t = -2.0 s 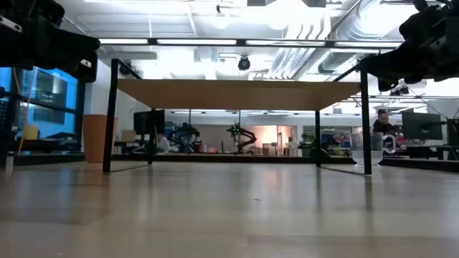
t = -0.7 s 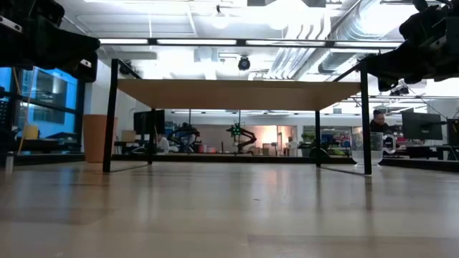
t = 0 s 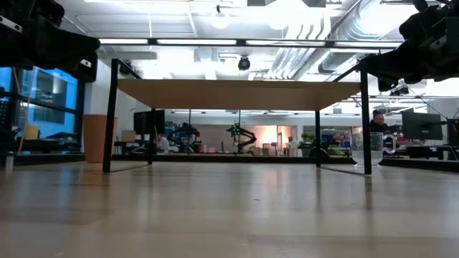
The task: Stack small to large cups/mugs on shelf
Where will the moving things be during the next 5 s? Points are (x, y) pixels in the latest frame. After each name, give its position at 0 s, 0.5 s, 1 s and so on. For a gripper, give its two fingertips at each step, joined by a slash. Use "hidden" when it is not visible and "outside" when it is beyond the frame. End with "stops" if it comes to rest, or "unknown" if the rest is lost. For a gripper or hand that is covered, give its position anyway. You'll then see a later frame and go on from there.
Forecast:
robot's left gripper: (96, 43)/(96, 43) (96, 43)/(96, 43) (96, 43)/(96, 43) (96, 43)/(96, 43) (96, 43)/(96, 43) (96, 43)/(96, 43) (96, 43)/(96, 43) (96, 42)/(96, 42) (100, 45)/(100, 45) (97, 44)/(97, 44) outside
robot's right gripper: (357, 67)/(357, 67) (357, 67)/(357, 67) (357, 66)/(357, 66) (357, 67)/(357, 67) (357, 66)/(357, 66) (357, 67)/(357, 67) outside outside outside outside outside

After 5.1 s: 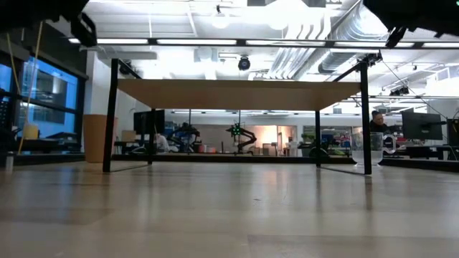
robot's left gripper: outside (149, 18)/(148, 9) (146, 14)/(144, 1) (132, 10)/outside (133, 4)/outside outside outside (139, 10)/(139, 10) (119, 62)/(119, 62) (100, 95)/(109, 98) (109, 98)/(122, 101)
robot's right gripper: outside/(359, 3) (343, 45)/(353, 50) (370, 100)/(382, 97) (350, 91)/(362, 90) outside/(326, 5) outside/(316, 0) outside/(316, 3) (318, 0)/(315, 11) (317, 4)/(314, 15) (316, 11)/(314, 22) (315, 14)/(314, 23)

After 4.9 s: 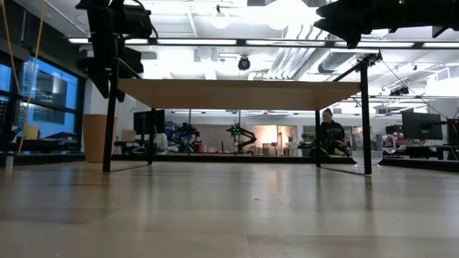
salmon pink cup: (100, 138) (100, 138) (100, 138) (100, 138) (100, 138) (104, 125) (112, 103) (124, 86) (141, 75) (159, 63) (169, 56)
robot's left gripper: (108, 98)/(121, 101) (106, 100)/(118, 101) (100, 99)/(110, 102) (101, 109)/(111, 114) (102, 116)/(114, 122) (107, 121)/(110, 122) (107, 112)/(107, 112) (151, 40)/(151, 40) outside (166, 29)/(166, 29) (165, 11)/(165, 11)
robot's right gripper: (315, 13)/(314, 23) (315, 15)/(314, 24) (315, 13)/(315, 26) (315, 12)/(316, 25) (315, 12)/(316, 24) (316, 5)/(316, 18) stops

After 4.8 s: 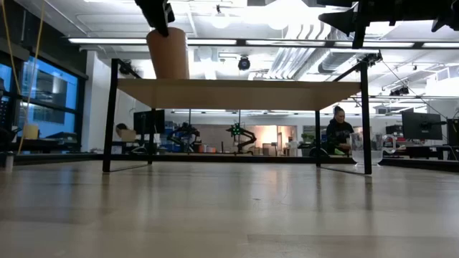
robot's left gripper: (164, 36)/(164, 36) (181, 15)/(181, 15) (178, 17)/(178, 17) (165, 31)/(165, 31) (169, 42)/(169, 42) (167, 44)/(168, 43) (165, 47)/(165, 46) (164, 50)/(169, 41) (160, 26)/(166, 9) outside outside
robot's right gripper: (317, 2)/(317, 16) (317, 2)/(317, 16) (317, 2)/(317, 16) (317, 2)/(317, 16) (317, 2)/(317, 15) (317, 1)/(317, 15) outside/(318, 13) outside/(318, 13) outside/(318, 13) outside outside

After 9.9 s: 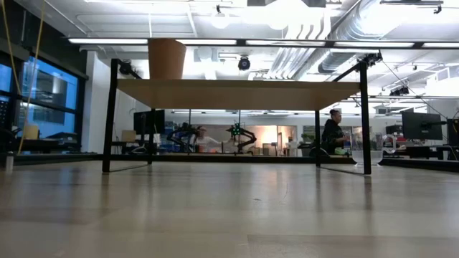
brown paper cup: hidden hidden hidden hidden hidden hidden hidden hidden (186, 3) (166, 14) (155, 26)
robot's left gripper: outside outside outside outside outside outside outside outside outside (153, 5)/(153, 5) (126, 18)/(126, 18)

